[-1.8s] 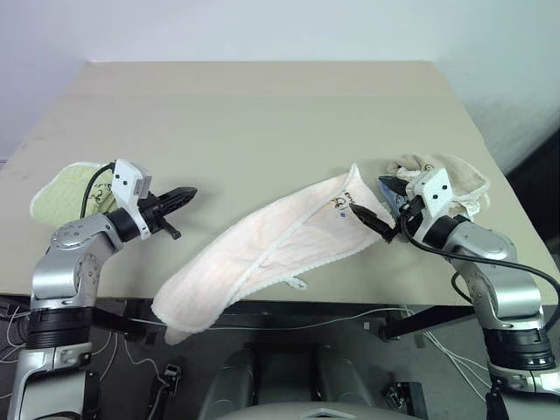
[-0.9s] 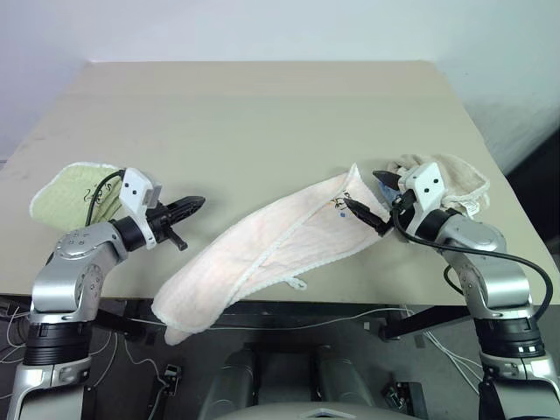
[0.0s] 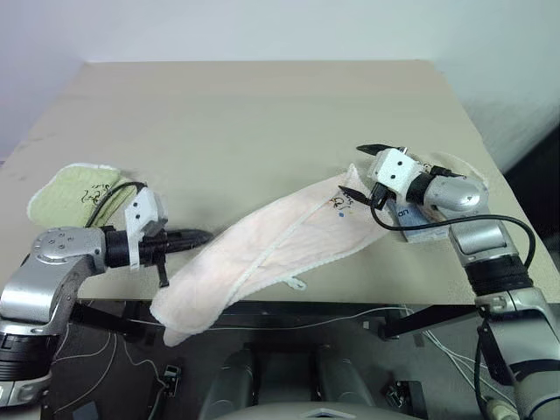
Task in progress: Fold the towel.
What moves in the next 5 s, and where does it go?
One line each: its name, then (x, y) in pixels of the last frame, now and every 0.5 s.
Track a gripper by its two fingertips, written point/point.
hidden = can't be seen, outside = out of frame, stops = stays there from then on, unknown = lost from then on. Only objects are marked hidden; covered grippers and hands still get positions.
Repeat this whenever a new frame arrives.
left gripper: (212, 234)/(213, 237) (212, 264)/(213, 268) (202, 290)/(203, 294) (194, 314)/(186, 333) (206, 311)/(193, 342) (208, 318)/(194, 341) (206, 324)/(192, 339) (206, 304)/(193, 332) (202, 322)/(186, 348) (204, 314)/(199, 321) (206, 305)/(204, 308)
right gripper: (356, 148)/(339, 186) (345, 159)/(346, 187) (340, 170)/(345, 179) (334, 169)/(337, 173) (327, 169)/(330, 174) (325, 171)/(328, 175) (325, 172)/(327, 175) stops

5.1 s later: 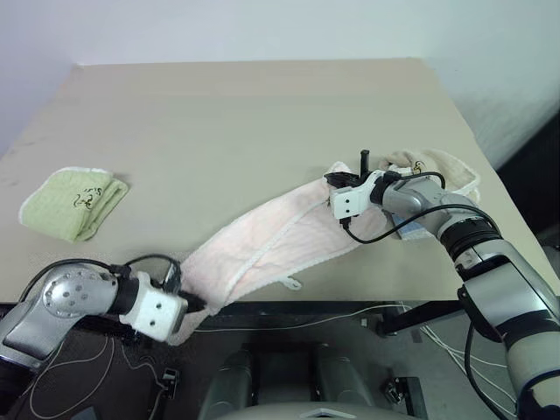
pink towel: (269, 244) (258, 225) (245, 172) (243, 125) (254, 187) (255, 212) (254, 204) (255, 196) stops
left gripper: (207, 303)/(205, 306) (175, 206)/(175, 210) (134, 111)/(136, 115) (108, 79)/(111, 83) (130, 177)/(132, 181) (133, 216)/(135, 220) (143, 189)/(146, 193) (154, 176)/(157, 179) (144, 170)/(166, 182) (131, 138)/(165, 152) (155, 134)/(189, 152)
right gripper: (324, 175)/(326, 178) (333, 158)/(335, 163) (354, 113)/(356, 117) (374, 83)/(376, 87) (363, 189)/(365, 193) (367, 235)/(368, 239) (357, 195)/(358, 199) (349, 169)/(350, 173) (353, 168)/(350, 182) (380, 142)/(355, 168) (372, 162)/(351, 185)

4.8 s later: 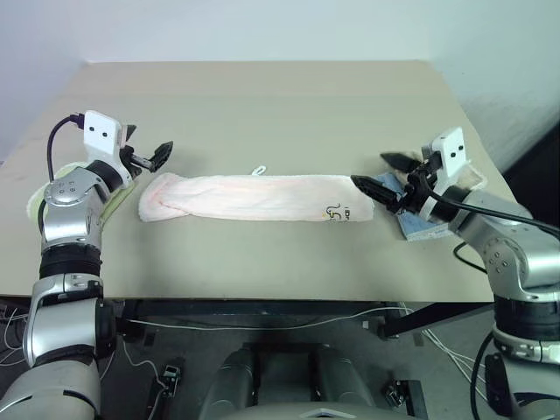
pink towel: (256, 198) (256, 198) (256, 198) (262, 196) (282, 194) (270, 199) (258, 200) (253, 200) stops
left gripper: (136, 126)/(172, 142) (177, 144)/(209, 164) (219, 161)/(245, 186) (228, 163)/(252, 189) (227, 163)/(253, 188) (230, 162)/(256, 187) stops
right gripper: (381, 155)/(351, 176) (362, 171)/(350, 196) (342, 187)/(349, 216) (350, 191)/(357, 210) (379, 187)/(381, 191) (330, 185)/(331, 188) (292, 198)/(293, 201) (285, 194)/(280, 205) (313, 164)/(292, 191) (339, 195)/(335, 200) (312, 190)/(309, 194)

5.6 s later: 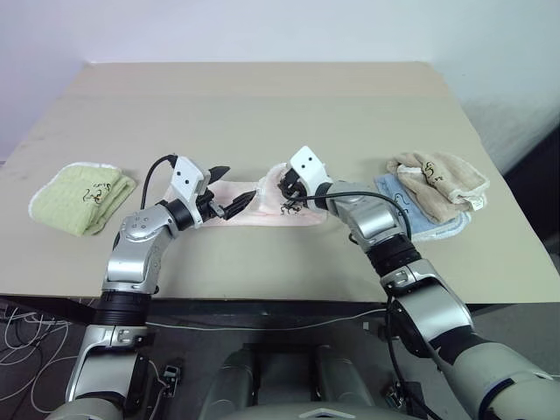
pink towel: (250, 199) (249, 199) (249, 199) (253, 199) (258, 198) (255, 196) (225, 187) (270, 186) (273, 194) (275, 197) (275, 199)
left gripper: (230, 167)/(256, 191) (200, 178)/(227, 188) (175, 199)/(195, 197) (176, 216)/(184, 206) (185, 209)/(192, 195) (187, 200)/(190, 197) (152, 165)/(157, 163) (292, 178)/(295, 179) (295, 199)/(304, 211) (266, 192)/(281, 206) (257, 192)/(265, 198)
right gripper: (279, 183)/(278, 186) (284, 160)/(281, 165) (293, 140)/(290, 147) (291, 157)/(288, 164) (280, 179)/(277, 186) (287, 184)/(284, 190) (296, 182)/(294, 187) (326, 165)/(324, 169) (334, 161)/(332, 165) (330, 164)/(328, 168) (297, 189)/(296, 192)

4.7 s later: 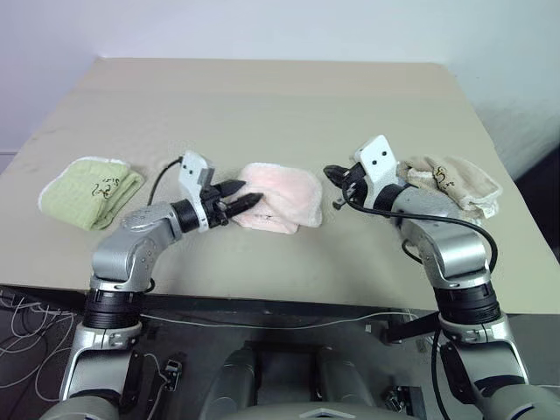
pink towel: (277, 198) (274, 200) (271, 200) (271, 200) (283, 201) (287, 203) (269, 174) (130, 86) (95, 161) (90, 164) (90, 164)
left gripper: (246, 182)/(263, 194) (264, 199)/(267, 201) (250, 180)/(253, 182) (250, 199)/(254, 194) (262, 211)/(273, 201) (268, 209)/(273, 207) (246, 176)/(250, 174) (114, 80)/(118, 77) (84, 170)/(87, 166) (73, 182)/(76, 158) (111, 185)/(125, 178)
right gripper: (325, 167)/(324, 171) (279, 203)/(278, 206) (292, 190)/(291, 192) (299, 176)/(298, 179) (301, 177)/(300, 179) stops

